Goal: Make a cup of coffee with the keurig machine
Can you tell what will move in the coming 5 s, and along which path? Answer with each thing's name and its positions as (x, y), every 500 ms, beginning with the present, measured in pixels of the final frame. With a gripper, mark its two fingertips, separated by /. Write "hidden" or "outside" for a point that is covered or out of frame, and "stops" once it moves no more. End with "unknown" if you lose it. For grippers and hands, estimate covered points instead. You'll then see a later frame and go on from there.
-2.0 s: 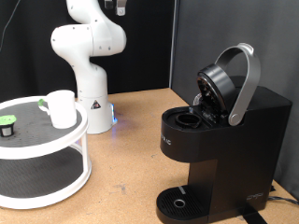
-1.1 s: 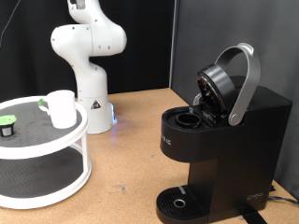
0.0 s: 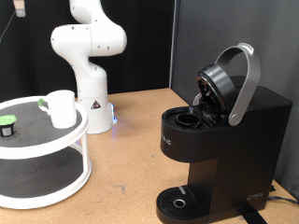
gripper: (37, 13)/(34, 7) (17, 16)/(17, 10) (18, 21)/(15, 14) (18, 43)/(5, 33) (17, 46)/outside (16, 58)/outside (19, 70)/outside (13, 93)/outside (10, 107)/outside (17, 115)/outside (21, 122)/outside

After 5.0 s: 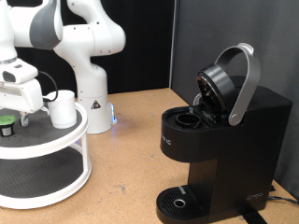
green-lidded coffee pod: (7, 126) (7, 125) (7, 122) (7, 109) (19, 107) (41, 103) (58, 100) (76, 94) (95, 84) (114, 67) (133, 50)
gripper: (21, 122)/outside (22, 125)/outside (16, 125)/(1, 121) (15, 116)/(0, 114) (14, 104)/outside (36, 103)/(25, 104) (47, 98)/(40, 99) (69, 92)/(67, 92) (87, 88)/(82, 88) (104, 75)/(95, 73) (123, 53)/(111, 53)

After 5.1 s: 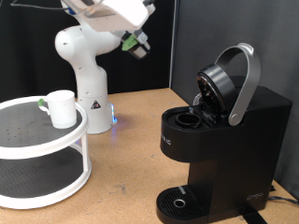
green-lidded coffee pod: (136, 46) (162, 39) (166, 30) (166, 37) (169, 61) (173, 81) (179, 95) (186, 104) (184, 108) (183, 112) (185, 115)
gripper: (123, 54)/(112, 53) (149, 39)/(139, 39) (170, 30)/(161, 30) (171, 24)/(162, 24) (171, 41)/(162, 39) (175, 67)/(166, 64) (181, 82)/(171, 77) (188, 95)/(178, 89) (193, 104)/(182, 97) (190, 108)/(179, 101) (189, 113)/(179, 106)

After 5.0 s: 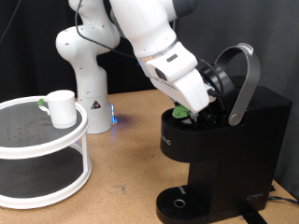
green-lidded coffee pod: (185, 115) (186, 116) (186, 117) (186, 116) (186, 116) (186, 116) (186, 116) (187, 118) (189, 121) stops
gripper: (189, 113)/(179, 106) (193, 116)/(182, 109) (193, 117)/(183, 109) (198, 124)/(180, 111) (202, 118)/(184, 107) (203, 96)/(182, 87) (197, 98)/(177, 86) (192, 102)/(173, 89) (191, 108)/(172, 94) (195, 109)/(176, 96) (197, 101)/(179, 91)

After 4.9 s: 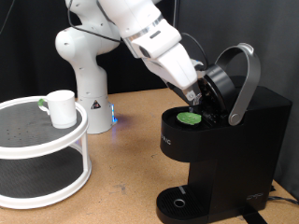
gripper: (198, 104)/(180, 93) (187, 96)/(172, 87) (185, 86)/(171, 77) (184, 46)/(169, 43) (186, 21)/(171, 21) (194, 13)/(178, 16) (228, 11)/(206, 15) (242, 15)/(217, 15) (258, 5)/(234, 4) (275, 14)/(249, 13) (285, 23)/(258, 21)

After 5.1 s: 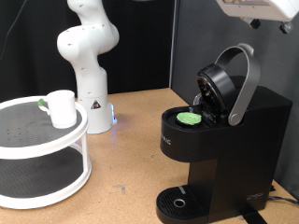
gripper: (285, 25)/(258, 23) (283, 33)/(257, 29) (272, 42)/(258, 39) (260, 43)/(259, 43) (251, 43)/(251, 43) (249, 41)/(249, 41) (244, 42)/(243, 42) (255, 30)/(255, 30) (255, 42)/(255, 42) (252, 47)/(252, 47) (233, 39)/(233, 39)

